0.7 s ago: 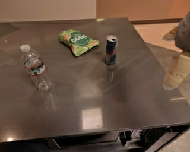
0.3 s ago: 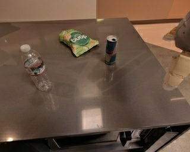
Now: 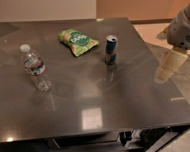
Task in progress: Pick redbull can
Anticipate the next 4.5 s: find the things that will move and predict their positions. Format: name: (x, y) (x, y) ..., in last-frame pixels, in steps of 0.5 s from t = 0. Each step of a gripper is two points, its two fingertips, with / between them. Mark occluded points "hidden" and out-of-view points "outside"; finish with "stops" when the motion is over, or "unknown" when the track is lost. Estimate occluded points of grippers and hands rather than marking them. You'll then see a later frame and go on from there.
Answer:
blue and silver Red Bull can: (111, 50) (111, 50) (111, 50) (111, 50) (111, 50) (111, 50) (112, 48) (112, 45) (113, 39) (112, 26)
robot gripper: (159, 81)/(158, 37) (145, 72)/(148, 35) (132, 67)/(138, 34) (122, 62)/(129, 33) (114, 59)/(122, 33) (111, 56)/(116, 35) (110, 52)/(114, 37) (111, 47)/(113, 37) (112, 39)/(114, 31) (111, 27)/(114, 18)

